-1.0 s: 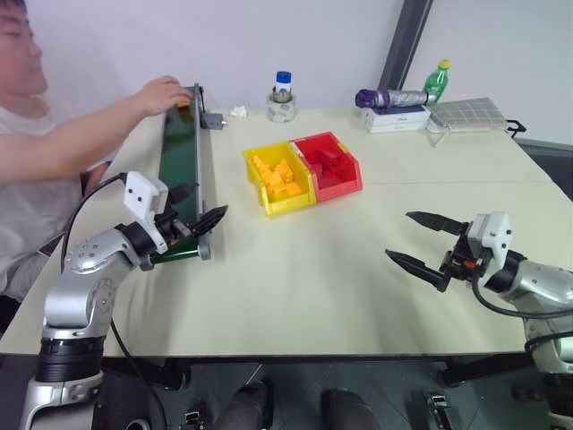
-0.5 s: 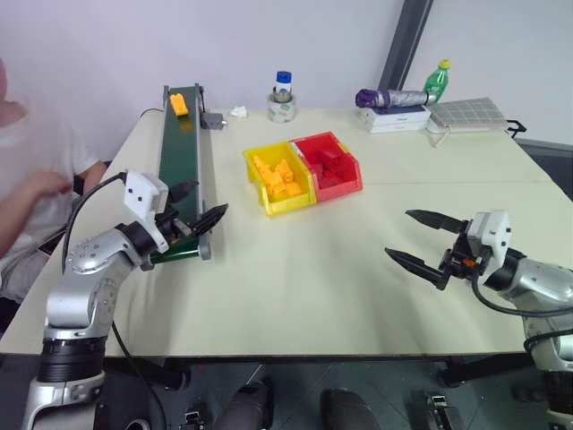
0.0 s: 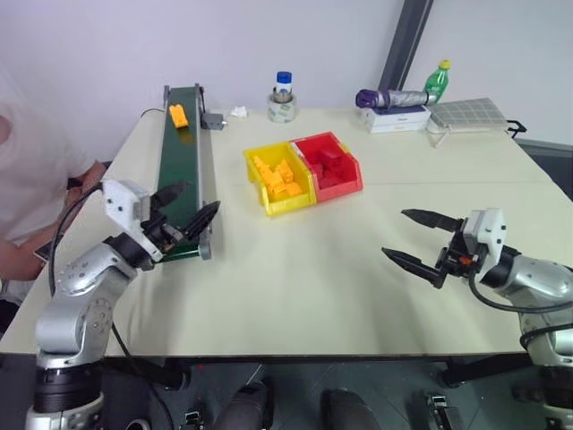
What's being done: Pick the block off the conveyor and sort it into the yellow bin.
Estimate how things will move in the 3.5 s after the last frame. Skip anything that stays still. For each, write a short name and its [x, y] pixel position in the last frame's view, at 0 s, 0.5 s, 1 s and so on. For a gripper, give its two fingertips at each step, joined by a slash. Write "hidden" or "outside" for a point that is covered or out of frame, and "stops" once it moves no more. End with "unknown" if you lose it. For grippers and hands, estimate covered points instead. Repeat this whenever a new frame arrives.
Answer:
yellow-orange toy block: [178, 116] [180, 127] [178, 140] [178, 153] [175, 167] [175, 177] [246, 147] [285, 181]
left gripper: [189, 181]/[220, 202] [132, 214]/[176, 213] [132, 204]/[178, 203] [139, 185]/[182, 182] [152, 168]/[188, 168] [167, 176]/[185, 176] [238, 140]/[260, 136] [266, 138]/[303, 136]

